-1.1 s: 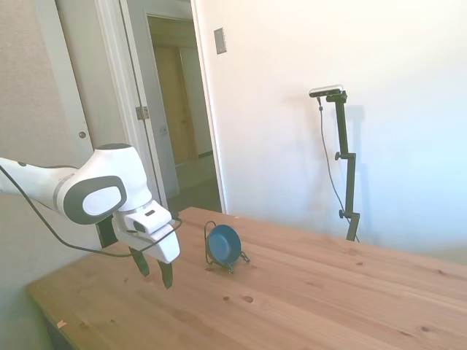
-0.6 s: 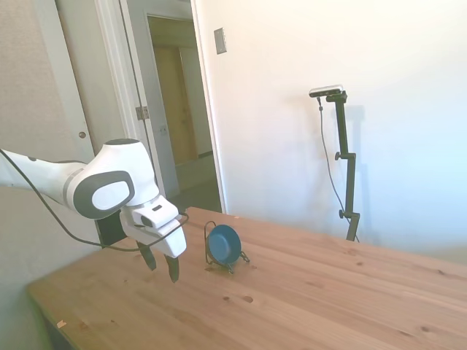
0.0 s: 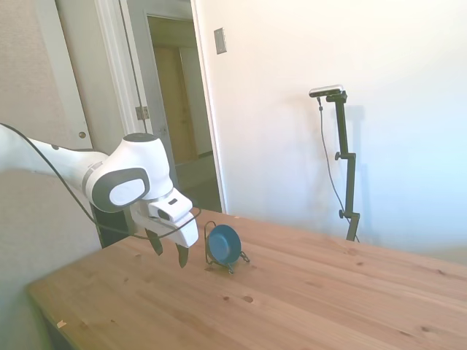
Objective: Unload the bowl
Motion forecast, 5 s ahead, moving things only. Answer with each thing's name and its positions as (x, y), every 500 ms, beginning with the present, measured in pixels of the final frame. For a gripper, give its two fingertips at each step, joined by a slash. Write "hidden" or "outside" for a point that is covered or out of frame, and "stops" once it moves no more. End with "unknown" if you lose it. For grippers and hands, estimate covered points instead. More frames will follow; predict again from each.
blue bowl: (223, 245) (223, 245) (223, 245) (223, 245) (223, 245) (223, 245) (223, 245) (223, 245) (225, 244) (223, 235) (208, 256)
gripper: (183, 263)/(162, 252) (194, 251)/(172, 241) (206, 250)/(183, 240) (212, 240)/(188, 231) (221, 248)/(196, 242) (218, 247)/(193, 241) (215, 246)/(196, 242) (209, 246)/(204, 245) (209, 239)/(208, 239) (207, 228)/(207, 228) (184, 250)/(184, 250)

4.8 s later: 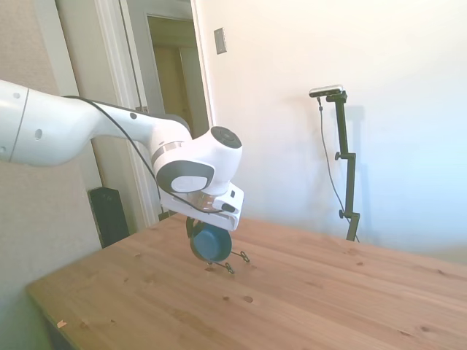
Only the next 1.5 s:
blue bowl: (211, 241) (203, 279) (200, 296) (199, 304)
gripper: (193, 234)/(193, 234) (181, 276)/(181, 276) (179, 297)/(179, 297) (179, 308)/(177, 308)

